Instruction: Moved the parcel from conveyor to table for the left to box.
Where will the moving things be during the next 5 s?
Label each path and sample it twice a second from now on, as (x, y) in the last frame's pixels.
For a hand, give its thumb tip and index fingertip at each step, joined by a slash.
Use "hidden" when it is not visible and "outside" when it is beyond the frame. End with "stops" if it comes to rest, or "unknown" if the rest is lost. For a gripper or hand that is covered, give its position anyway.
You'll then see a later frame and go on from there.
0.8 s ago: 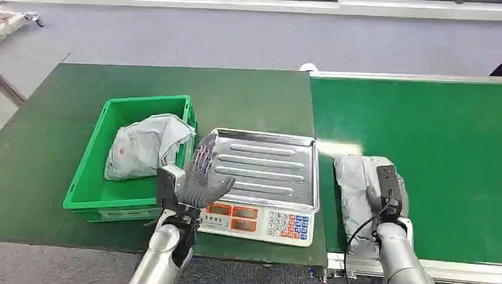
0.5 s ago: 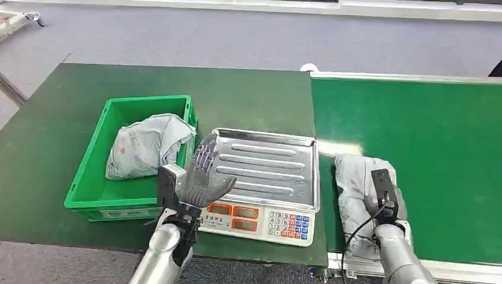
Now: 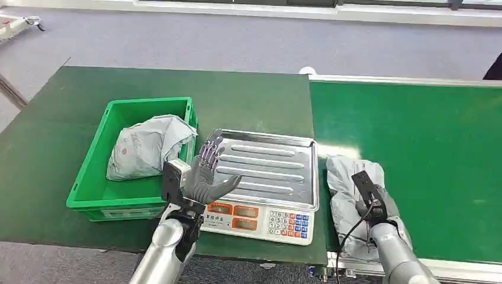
gray plastic parcel with red print: (362, 206) (355, 210) (362, 157) (365, 143) (308, 157) (278, 160) (254, 160) (252, 164) (261, 178) (260, 174) (251, 154)
left robot hand: (240, 177)/(220, 131) (238, 177)/(218, 135) (233, 181)/(215, 134) (231, 182)/(213, 134) (230, 179)/(211, 133) (229, 175)/(205, 135) (228, 171)/(199, 136) (230, 170)/(207, 141) (234, 174)/(221, 154) (231, 160)/(220, 145) (222, 132)/(211, 115)
right robot hand: (357, 204)/(364, 180) (349, 201)/(360, 173) (366, 158)/(394, 141) (368, 148)/(395, 130) (314, 153)/(334, 132) (292, 151)/(311, 126) (278, 148)/(298, 118) (284, 157)/(304, 129) (296, 166)/(317, 140) (301, 170)/(322, 143) (304, 173)/(327, 147)

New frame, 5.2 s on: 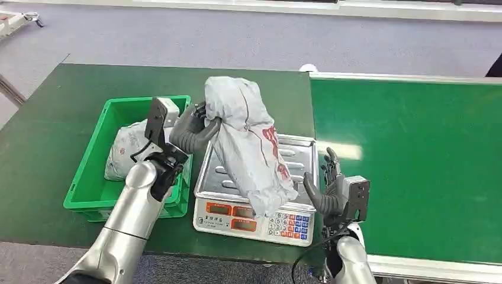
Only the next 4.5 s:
gray plastic parcel with red print: (248, 146) (235, 128) (150, 118) (145, 124) (152, 138) (149, 147) stops
white drawstring bag: hidden hidden hidden (499, 161) (498, 162) (496, 163) (494, 163) (493, 164) (490, 166) (487, 167)
left robot hand: (219, 120)/(208, 103) (202, 99)/(189, 82) (116, 100)/(100, 86) (111, 107)/(94, 90) (119, 119)/(93, 85) (109, 118)/(61, 76) (145, 127)/(91, 77) (236, 146)/(206, 89) (248, 160)/(227, 106) (245, 171)/(224, 118)
right robot hand: (306, 174)/(329, 148) (318, 176)/(342, 151) (331, 189)/(358, 166) (334, 191)/(362, 168) (336, 191)/(364, 169) (335, 190)/(364, 167) (320, 176)/(349, 149) (286, 148)/(312, 114) (285, 141)/(307, 111) (285, 142)/(303, 115)

